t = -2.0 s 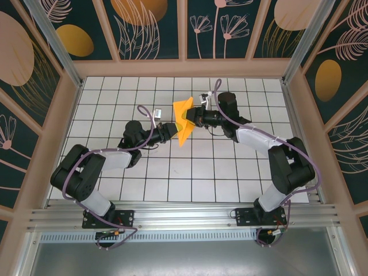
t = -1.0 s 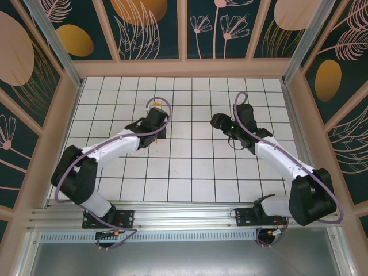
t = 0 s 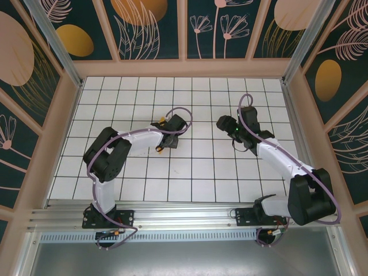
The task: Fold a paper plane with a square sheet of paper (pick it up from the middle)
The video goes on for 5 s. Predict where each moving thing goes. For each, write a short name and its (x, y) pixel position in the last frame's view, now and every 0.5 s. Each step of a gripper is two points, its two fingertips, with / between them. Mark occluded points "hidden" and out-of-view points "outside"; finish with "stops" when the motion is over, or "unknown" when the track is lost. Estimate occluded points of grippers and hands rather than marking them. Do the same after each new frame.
orange folded paper sheet: (162, 133) (163, 134) (164, 135) (167, 138) (174, 144) (176, 145) (177, 146) (177, 147) (179, 145) stops
robot's left gripper: (163, 139)/(171, 141) (149, 129)/(167, 126) (129, 144)/(144, 134) (132, 142)/(146, 131) (143, 140)/(153, 133) (168, 135)/(172, 132) (173, 135)/(176, 132) (172, 136)/(176, 133) (168, 137)/(174, 132) (164, 149)/(170, 144) (170, 151)/(175, 146)
robot's right gripper: (220, 122)/(231, 130) (193, 131)/(202, 134) (155, 133)/(161, 134) (164, 137)/(169, 137) (175, 151)/(180, 149) (180, 143)/(182, 142) (181, 147)/(185, 147) (180, 151)/(183, 151) (184, 150)/(187, 150) stops

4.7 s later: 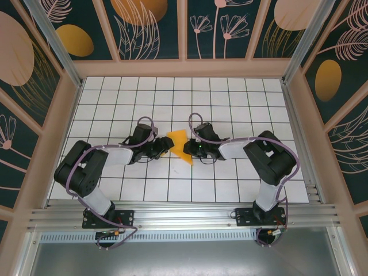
robot's left gripper: (167, 151)/(174, 145) (170, 152)/(176, 147) (173, 151)/(177, 147) (175, 148)/(175, 148) (176, 144)/(176, 144) (176, 143)/(176, 143) (176, 144)/(176, 143) (176, 143)/(176, 143) (171, 138)/(176, 133) (168, 136)/(174, 131) (175, 137)/(179, 133)

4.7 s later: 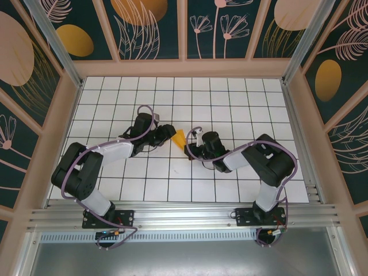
robot's left gripper: (170, 136)/(176, 132) (177, 140)/(181, 137) (178, 141)/(182, 137) (180, 139)/(184, 136) (181, 139)/(185, 136) (180, 141)/(184, 138) (180, 139)/(185, 136) (181, 137)/(185, 134) (181, 139)/(185, 136) stops

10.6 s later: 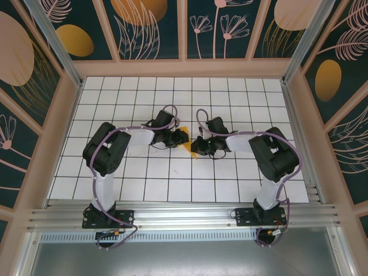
robot's right gripper: (191, 150)/(192, 151) (189, 152)/(190, 152) (190, 153)/(191, 153) (189, 149)/(190, 150) (188, 154)/(190, 154) (189, 155)/(190, 155) (195, 162)/(196, 163) (191, 148)/(192, 148) (188, 151)/(189, 151) stops

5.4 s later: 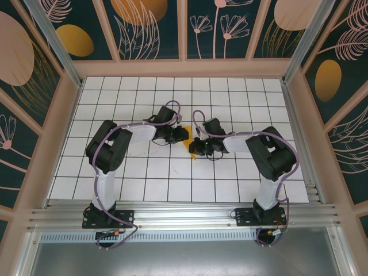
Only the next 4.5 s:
orange folded paper sheet: (186, 138) (186, 138) (186, 138) (188, 139) (189, 140) (189, 141) (189, 139) (197, 136) (205, 139) (203, 140)
robot's left gripper: (184, 139)/(187, 138) (177, 130)/(181, 129) (175, 127)/(179, 126) (161, 120)/(166, 118) (166, 122)/(174, 120) (179, 140)/(188, 138) (182, 140)/(183, 140) (192, 132)/(192, 132) (199, 137)/(199, 137) (196, 137)/(196, 137)
robot's right gripper: (190, 152)/(190, 152) (190, 152)/(190, 152) (190, 152)/(190, 152) (189, 152)/(192, 153) (195, 126)/(204, 128) (213, 133)/(223, 138) (213, 133)/(223, 138) (213, 130)/(223, 135) (210, 133)/(219, 137) (201, 143)/(210, 145)

